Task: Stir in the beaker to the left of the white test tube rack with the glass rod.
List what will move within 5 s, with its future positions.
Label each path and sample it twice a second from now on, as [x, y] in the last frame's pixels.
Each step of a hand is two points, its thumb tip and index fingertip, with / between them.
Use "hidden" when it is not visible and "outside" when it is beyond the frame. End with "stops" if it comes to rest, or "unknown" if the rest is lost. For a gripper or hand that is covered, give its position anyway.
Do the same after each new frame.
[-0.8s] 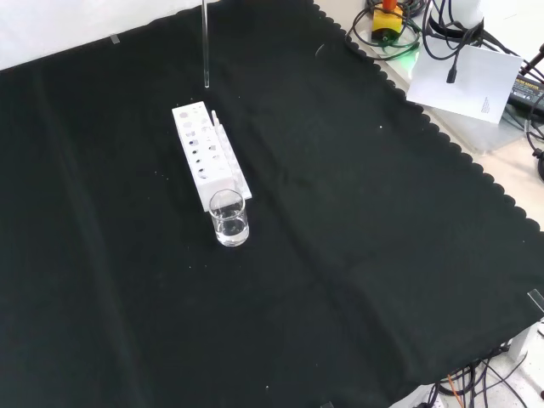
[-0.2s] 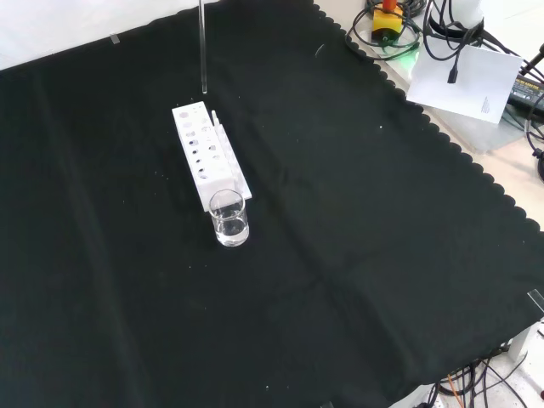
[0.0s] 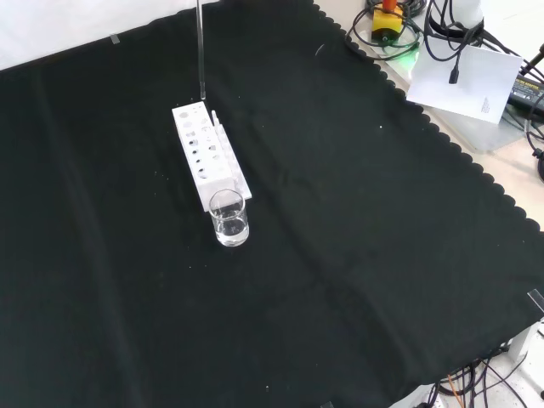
glass stirring rod: [200, 15] [207, 51] [215, 87] [216, 112] [214, 131] [215, 148] [218, 164] [219, 177] [210, 176] [210, 170] [216, 172]
robot hand: outside outside [224, 62]/[209, 68] [221, 75]/[207, 81] [217, 97]/[205, 104] [219, 117]/[206, 125] [222, 138]/[209, 146] [222, 155]/[210, 163] [212, 154]/[200, 163] [212, 148]/[200, 156] [218, 149]/[205, 158]

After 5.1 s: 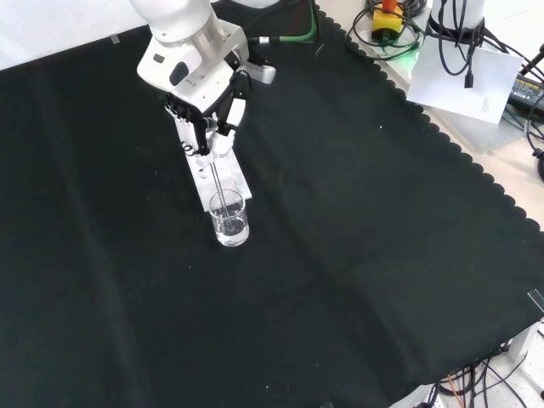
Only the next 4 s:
glass stirring rod: [216, 174] [211, 169] [215, 169] [220, 172] [208, 171] [201, 168] [212, 167] [226, 171] [220, 168]
robot hand: [218, 151]/[206, 160] [213, 146]/[200, 154] [217, 145]/[204, 153] [222, 148]/[210, 156] [210, 148]/[197, 156] [202, 144]/[188, 152] [212, 142]/[199, 150] [228, 147]/[216, 155] [224, 145]/[212, 152]

